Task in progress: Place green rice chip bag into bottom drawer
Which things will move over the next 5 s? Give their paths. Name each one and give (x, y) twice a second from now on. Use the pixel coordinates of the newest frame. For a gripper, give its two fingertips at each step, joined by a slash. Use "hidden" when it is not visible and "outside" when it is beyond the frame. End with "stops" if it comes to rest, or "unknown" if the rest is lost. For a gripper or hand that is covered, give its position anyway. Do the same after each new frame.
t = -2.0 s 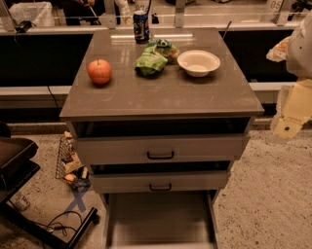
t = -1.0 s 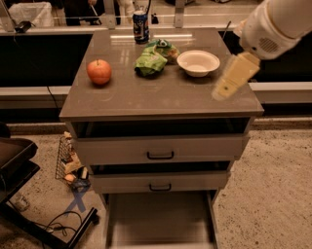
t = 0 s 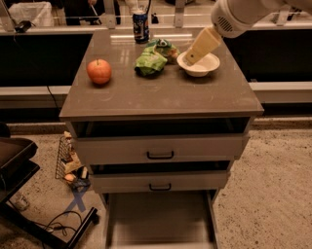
green rice chip bag: (156, 57) (156, 57) (156, 57) (157, 58) (158, 58) (157, 58) (155, 58) (152, 57) (152, 57) (167, 47) (189, 37)
robot gripper: (187, 64)/(184, 58) (176, 64)/(174, 59) (153, 63)/(152, 58) (140, 72)/(139, 64) (138, 67)/(137, 60) (137, 65)/(137, 59) (137, 67)/(137, 61) (140, 66)/(137, 60) (141, 66)/(137, 60) (157, 54)/(154, 49) (179, 44)/(176, 39)

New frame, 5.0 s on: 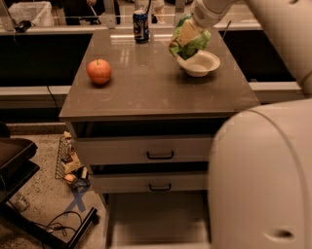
green rice chip bag: (189, 37) (221, 38) (258, 58) (269, 115) (277, 172) (270, 183) (247, 217) (234, 219) (221, 220) (206, 218) (196, 215)
robot gripper: (179, 44)/(176, 39) (212, 43)/(210, 39) (249, 65)/(247, 60) (263, 121)/(262, 116) (275, 178)/(274, 174) (267, 189)/(266, 184) (244, 221)/(244, 216) (232, 222)/(232, 217) (221, 222)/(221, 218) (207, 219)/(207, 215) (198, 216)/(198, 213)

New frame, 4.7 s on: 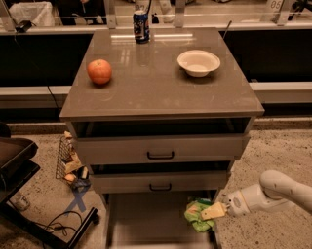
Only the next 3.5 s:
green rice chip bag: (200, 215) (195, 215) (188, 220) (180, 226) (174, 230) (167, 233) (165, 234) (164, 234)
robot gripper: (201, 216)/(201, 212) (197, 217)/(197, 213) (190, 221)/(190, 218) (182, 226)/(182, 224) (175, 229)/(176, 228) (169, 230)/(170, 231) (166, 231)/(168, 234) (166, 231)/(168, 236)

